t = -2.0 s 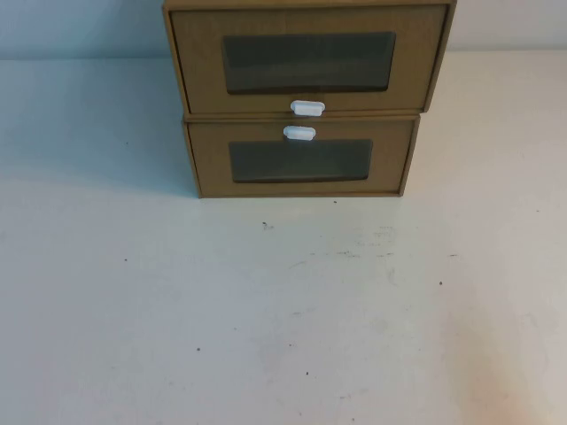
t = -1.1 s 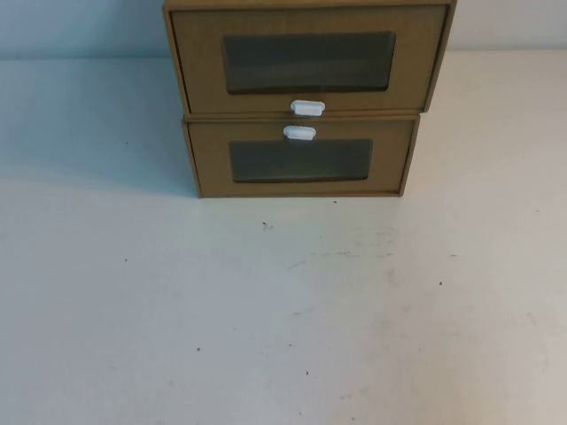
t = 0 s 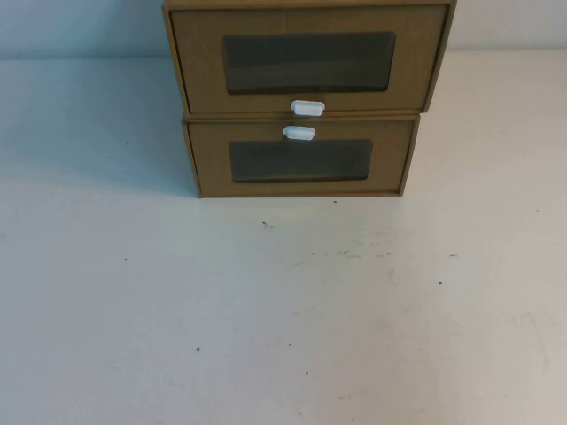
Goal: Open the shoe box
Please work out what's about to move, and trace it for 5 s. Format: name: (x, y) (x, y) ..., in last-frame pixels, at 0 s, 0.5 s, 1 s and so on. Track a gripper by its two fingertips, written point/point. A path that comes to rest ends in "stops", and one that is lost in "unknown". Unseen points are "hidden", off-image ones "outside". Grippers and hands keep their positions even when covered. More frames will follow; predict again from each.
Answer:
brown cardboard shoe box with window: (308, 59) (308, 59) (308, 59) (309, 60) (311, 63) (312, 66) (313, 70) stops
right gripper: outside outside (413, 108)/(406, 124) (354, 178)/(350, 197) (342, 152)/(338, 171) (327, 157)/(323, 176) (326, 130)/(322, 153) (316, 120)/(312, 144) (309, 113)/(306, 133) (306, 112)/(303, 131) (305, 116)/(303, 134)

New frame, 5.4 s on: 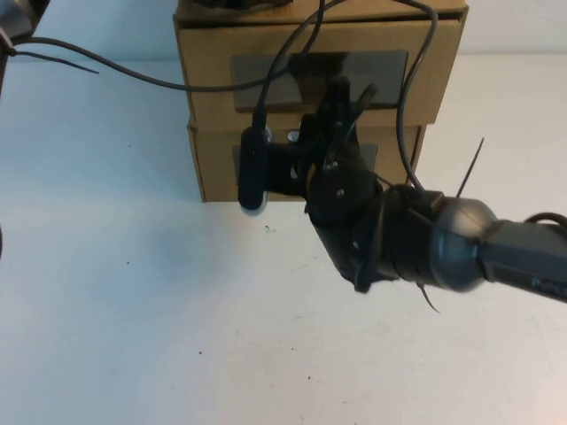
brown cardboard shoe box with window: (318, 70) (313, 94) (308, 117) (299, 129) (287, 133) (275, 137) (270, 139) stops
right gripper: (305, 120)/(302, 136) (300, 167)/(297, 184) (295, 215)/(291, 231) (292, 232)/(287, 250) (289, 228)/(285, 251) (287, 224)/(282, 252) (340, 186)/(333, 213) (430, 125)/(419, 148) (520, 65)/(506, 83) (535, 53)/(521, 70) (537, 51)/(522, 68)

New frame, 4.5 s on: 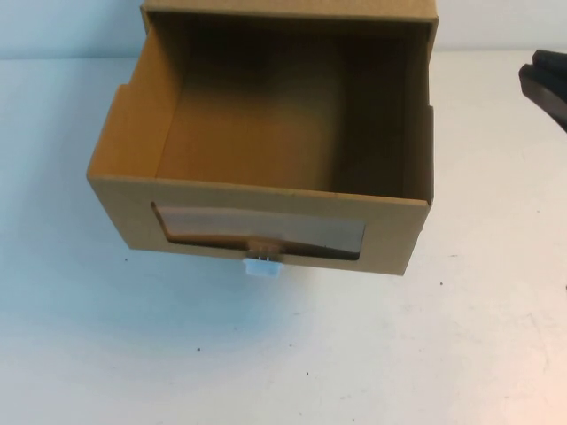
right gripper: (535, 53)/(521, 70) (537, 51)/(522, 68) (534, 51)/(519, 68) (531, 51)/(516, 68) (530, 51)/(515, 68) (527, 52)/(512, 69) (532, 38)/(517, 55) outside outside outside outside

